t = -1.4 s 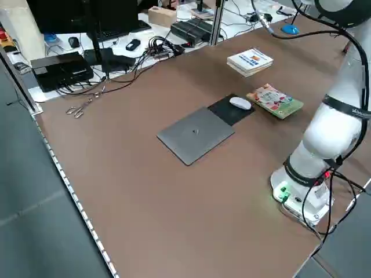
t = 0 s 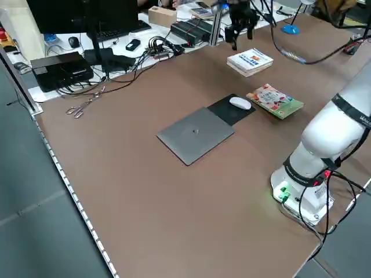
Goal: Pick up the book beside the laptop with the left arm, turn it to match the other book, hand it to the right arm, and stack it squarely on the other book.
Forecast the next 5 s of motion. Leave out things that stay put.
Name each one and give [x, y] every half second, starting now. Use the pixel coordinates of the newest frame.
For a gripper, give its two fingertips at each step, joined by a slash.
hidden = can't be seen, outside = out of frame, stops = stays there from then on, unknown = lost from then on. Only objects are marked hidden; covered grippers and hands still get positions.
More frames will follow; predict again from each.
green illustrated book: [275, 101] [275, 101] [275, 101] [275, 101] [275, 101] [275, 101] [274, 100] [273, 98] [272, 95] [270, 90] [264, 76]
black robot gripper: [235, 50]/[250, 39] [237, 66]/[255, 67] [240, 81]/[259, 94] [244, 96]/[262, 113] [248, 107]/[262, 122] [254, 109]/[265, 121] [259, 109]/[268, 118] [259, 105]/[267, 113] [260, 102]/[266, 107] [260, 95]/[264, 99] [255, 76]/[260, 77]

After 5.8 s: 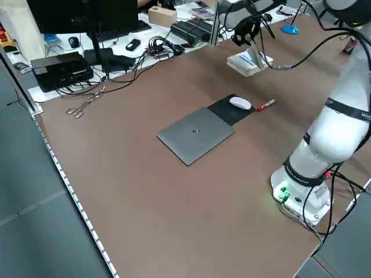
green illustrated book: [254, 54] [252, 51] [249, 48] [250, 49] [252, 51] [248, 52] [248, 53] [250, 54] stops
black robot gripper: [248, 45]/[253, 42] [245, 42]/[250, 40] [242, 39]/[247, 37] [243, 41]/[248, 39] [245, 45]/[249, 43] [240, 46]/[244, 43] [238, 47]/[242, 45] [239, 49]/[243, 46] stops

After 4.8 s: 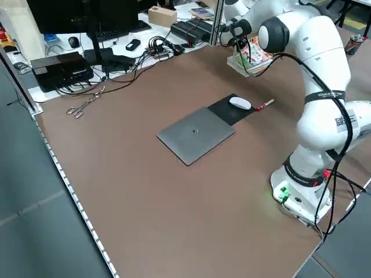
black robot gripper: [239, 50]/[243, 47] [240, 47]/[247, 45] [246, 42]/[253, 40] [255, 35]/[261, 34] [264, 28]/[268, 28] [259, 37]/[262, 36] [252, 48]/[255, 47] [252, 52]/[255, 51] stops

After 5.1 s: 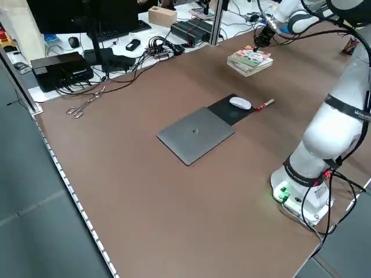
black robot gripper: [254, 52]/[256, 51] [255, 52]/[257, 51] [256, 52]/[258, 52] [257, 53]/[259, 52] [258, 53]/[260, 53] [258, 54]/[261, 53] stops

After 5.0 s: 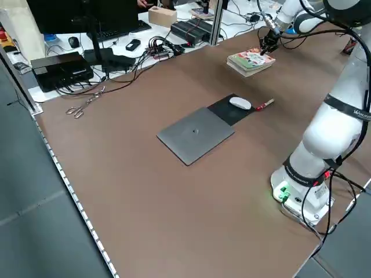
black robot gripper: [261, 55]/[263, 54] [260, 55]/[262, 54] [259, 55]/[261, 54] [259, 54]/[261, 53] [259, 53]/[261, 53] [260, 51]/[263, 50] [266, 37]/[272, 37] [273, 23]/[282, 23] [278, 12]/[289, 13] outside outside

